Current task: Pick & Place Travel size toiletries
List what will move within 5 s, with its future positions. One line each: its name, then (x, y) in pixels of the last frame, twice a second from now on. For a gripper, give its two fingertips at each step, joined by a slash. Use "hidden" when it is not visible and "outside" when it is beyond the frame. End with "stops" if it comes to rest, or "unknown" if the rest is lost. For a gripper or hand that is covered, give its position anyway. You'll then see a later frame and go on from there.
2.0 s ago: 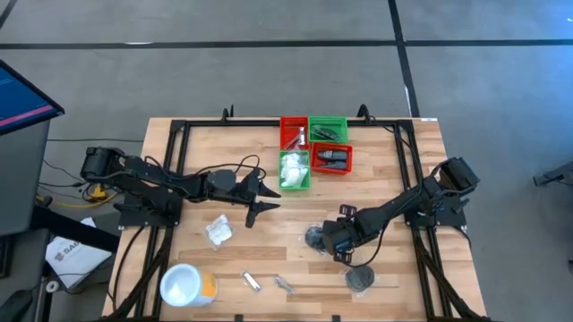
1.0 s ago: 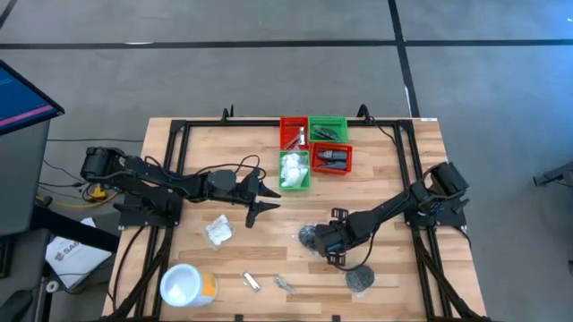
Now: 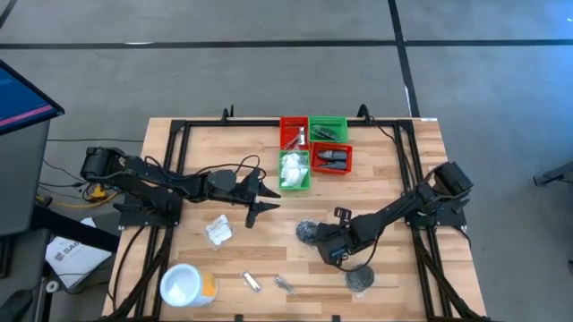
black round disc in plastic wrap: (309, 233) (309, 233) (309, 233) (309, 232) (310, 232) (310, 232) (310, 233) (312, 231) (316, 224) (321, 218) (325, 199)
robot's left gripper: (281, 198)/(280, 206) (281, 214)/(280, 222) (289, 230)/(288, 238) (293, 226)/(293, 233) (296, 225)/(296, 233) stops
robot's right gripper: (327, 235)/(327, 235) (327, 239)/(327, 238) (328, 240)/(329, 234) (328, 241)/(331, 230) (331, 240)/(333, 228) (326, 240)/(328, 227) (324, 238)/(325, 232) (327, 237)/(327, 237) (330, 235)/(330, 235) (336, 226)/(336, 226) (340, 205)/(340, 205)

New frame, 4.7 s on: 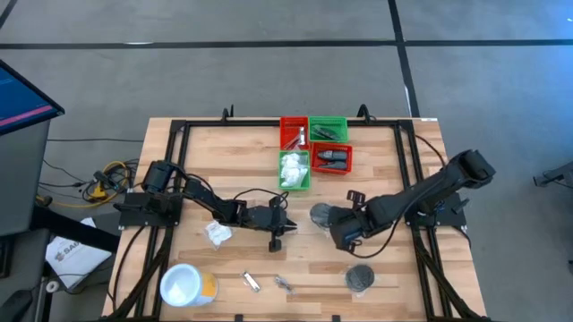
black round disc in plastic wrap: (323, 216) (326, 189) (329, 162) (332, 143) (335, 138) (333, 133) (331, 131) stops
robot's right gripper: (338, 220)/(338, 220) (340, 193)/(340, 193) (343, 168)/(343, 168) (345, 150)/(345, 150) (348, 144)/(348, 144) (342, 139)/(342, 139) (338, 136)/(338, 136) (339, 137)/(339, 136) (337, 139)/(341, 134) (337, 147)/(341, 142) (331, 172)/(334, 165)

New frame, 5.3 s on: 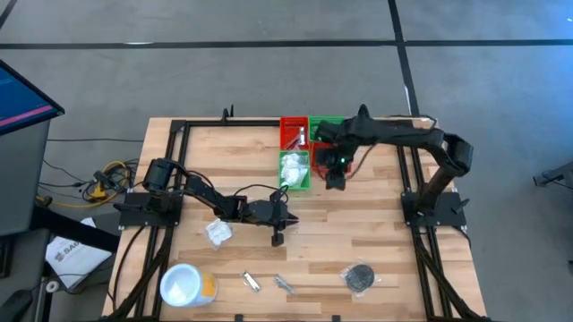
black round disc in plastic wrap: (360, 278) (360, 278) (360, 278) (360, 278) (360, 278) (359, 278) (359, 278) (358, 278) (356, 276) (351, 266) (342, 247)
robot's left gripper: (298, 220)/(298, 222) (298, 220)/(298, 222) (298, 220)/(298, 222) (299, 222)/(299, 224) (302, 234)/(301, 236) (305, 245)/(305, 247) stops
robot's right gripper: (326, 189)/(327, 182) (331, 210)/(330, 202) (348, 235)/(348, 226) (359, 254)/(360, 245) (362, 262)/(363, 253) (360, 265)/(361, 258) (359, 268)/(360, 261) (359, 267)/(360, 265) (360, 265)/(360, 265) (356, 258)/(356, 258) (347, 238)/(347, 238)

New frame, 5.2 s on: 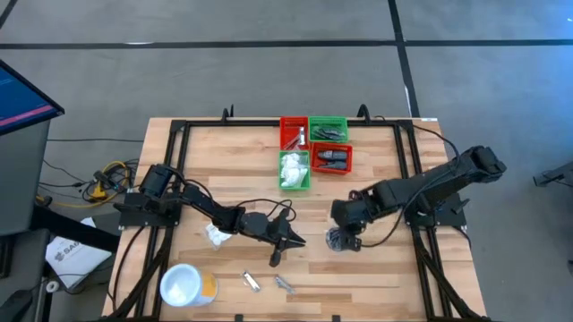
black round disc in plastic wrap: (338, 239) (330, 212) (327, 181) (329, 151) (333, 132) (333, 127) (331, 128) (329, 130) (329, 131) hidden hidden
robot's left gripper: (306, 243)/(305, 246) (306, 240)/(306, 243) (307, 238)/(307, 241) (307, 235)/(307, 238) (308, 233)/(308, 235) (308, 229)/(308, 231) stops
robot's right gripper: (342, 228)/(342, 228) (336, 203)/(336, 203) (332, 171)/(332, 171) (337, 142)/(337, 142) (342, 122)/(342, 122) (343, 112)/(343, 112) (339, 109)/(339, 109) (336, 111)/(336, 111) (333, 118)/(333, 118) (328, 126)/(328, 126) (327, 130)/(327, 130)

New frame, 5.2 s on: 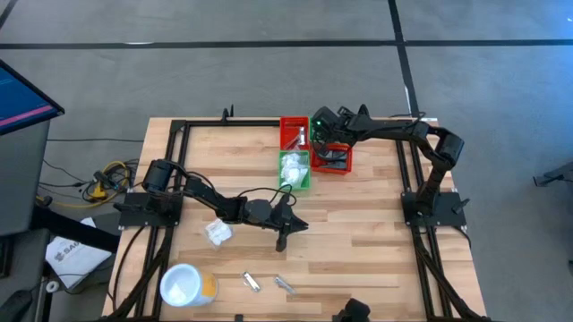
silver nail clipper: (284, 284) (284, 284) (284, 284) (284, 284) (284, 284) (284, 284) (284, 284) (285, 284) (285, 282) (287, 277) (292, 262)
robot's left gripper: (308, 226)/(308, 228) (308, 226)/(308, 228) (306, 237)/(306, 239) (295, 263)/(294, 266) (284, 280)/(283, 282) (281, 281)/(277, 289) (281, 277)/(278, 287) (283, 278)/(280, 287) (281, 280)/(280, 283) (283, 274)/(282, 277) (289, 259)/(288, 262)
robot's right gripper: (326, 132)/(329, 128) (319, 138)/(325, 128) (314, 149)/(319, 140) (313, 175)/(318, 165) (314, 202)/(317, 192) (316, 222)/(320, 212) (316, 229)/(319, 221) stops

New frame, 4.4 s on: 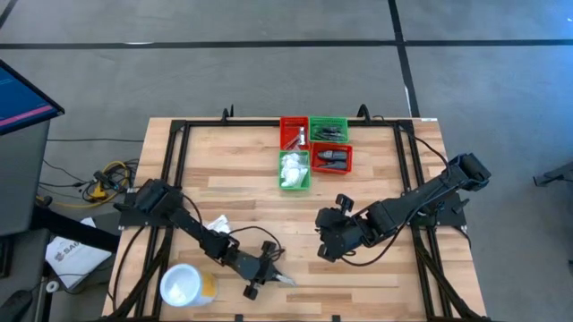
silver nail clipper: (286, 280) (291, 266) (295, 245) (295, 238) (297, 230) (298, 230) (299, 230) (299, 229) (298, 228) (298, 218) (298, 199)
robot's left gripper: (281, 276)/(280, 279) (288, 263)/(287, 266) (290, 244)/(290, 247) (290, 236)/(290, 239) (293, 228)/(293, 231) (295, 229)/(295, 233) (296, 228)/(296, 231) (297, 227)/(296, 232) (297, 225)/(297, 232) (293, 215)/(293, 227) (291, 214)/(291, 226)
robot's right gripper: (316, 229)/(319, 221) (315, 229)/(318, 221) (306, 233)/(308, 224) (304, 234)/(306, 225) (304, 234)/(305, 226) (303, 232)/(305, 223) (302, 229)/(303, 225) (303, 230)/(303, 227) (303, 229)/(303, 227) (303, 226)/(304, 224) (301, 201)/(301, 199)

